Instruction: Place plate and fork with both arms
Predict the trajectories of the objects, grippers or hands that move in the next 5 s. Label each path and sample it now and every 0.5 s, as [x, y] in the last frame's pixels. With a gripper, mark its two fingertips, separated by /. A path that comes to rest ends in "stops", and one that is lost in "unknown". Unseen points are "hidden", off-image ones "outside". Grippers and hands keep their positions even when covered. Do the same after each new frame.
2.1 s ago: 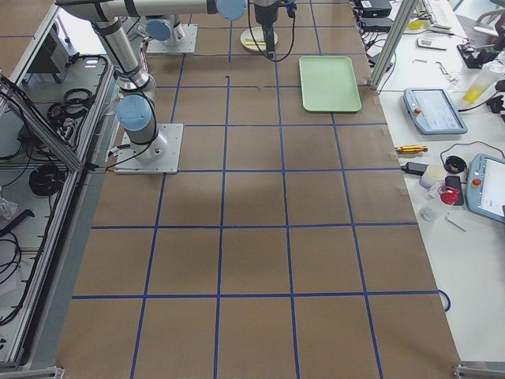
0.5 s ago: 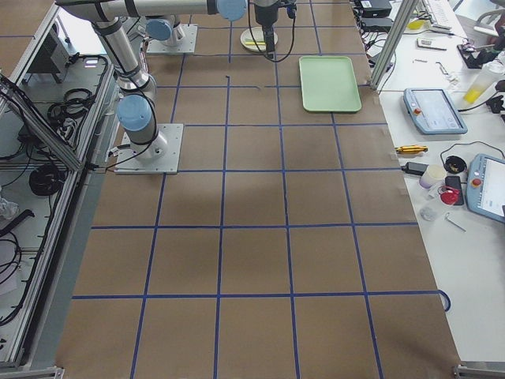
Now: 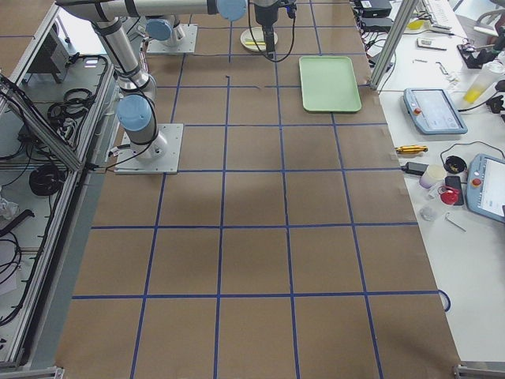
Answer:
white round plate: [259, 39] [259, 39] [259, 39] [259, 39] [259, 39] [259, 39] [259, 39] [259, 39] [263, 36] [271, 32] [285, 36]
yellow plastic fork: [258, 43] [258, 43] [258, 43] [258, 43] [258, 43] [258, 43] [258, 43] [258, 43] [263, 40] [271, 36] [285, 40]
robot's left gripper: outside outside outside outside [260, 0]/[262, 10] [259, 16]/[261, 24] [257, 25]/[258, 30] [257, 28]/[257, 29] [259, 26]/[259, 27] [266, 22]/[266, 22] [278, 21]/[279, 21]

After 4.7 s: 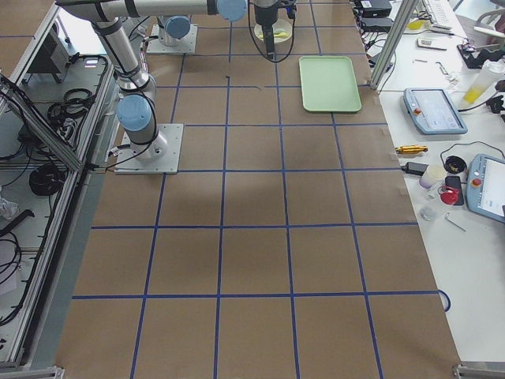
white round plate: [273, 31] [291, 39] [309, 47] [321, 61] [325, 73] [326, 77] stops
yellow plastic fork: [273, 35] [291, 43] [308, 51] [320, 65] [324, 77] [325, 81] stops
robot's left gripper: [269, 20]/[270, 21] [284, 23]/[284, 23] [304, 34]/[304, 34] [318, 50]/[318, 50] [320, 62]/[320, 63] [321, 65]/[321, 65] [321, 65]/[322, 66] [316, 49]/[319, 54] [297, 13]/[299, 21] outside outside

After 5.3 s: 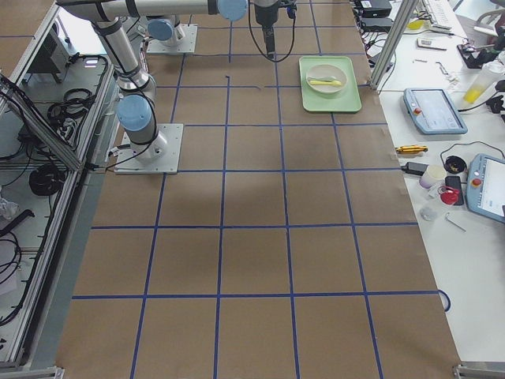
robot's right gripper: [268, 44]/[271, 59] [283, 47]/[286, 62] [310, 48]/[313, 62] [322, 64]/[322, 78] [326, 72]/[325, 84] [322, 75]/[323, 84] [319, 78]/[320, 86] [319, 81]/[320, 87] [319, 82]/[320, 87] [319, 82]/[320, 85] [323, 77]/[324, 80]

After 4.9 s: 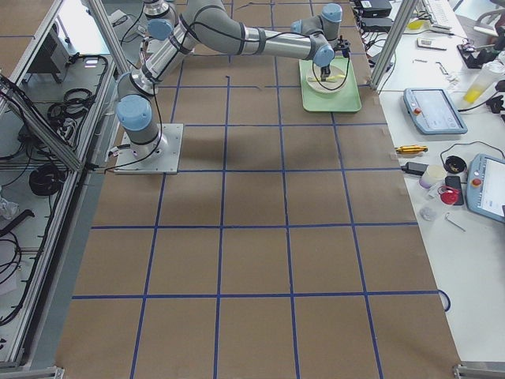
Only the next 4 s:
yellow plastic fork: [328, 77] [330, 86] [331, 95] [331, 99] stops
robot's right gripper: [322, 78]/[323, 81] [329, 85]/[330, 88] [326, 96]/[327, 99] [323, 100]/[323, 103] [320, 88]/[323, 97] [287, 65]/[291, 80] [263, 48]/[266, 63] [270, 39]/[273, 54] [269, 39]/[272, 54]

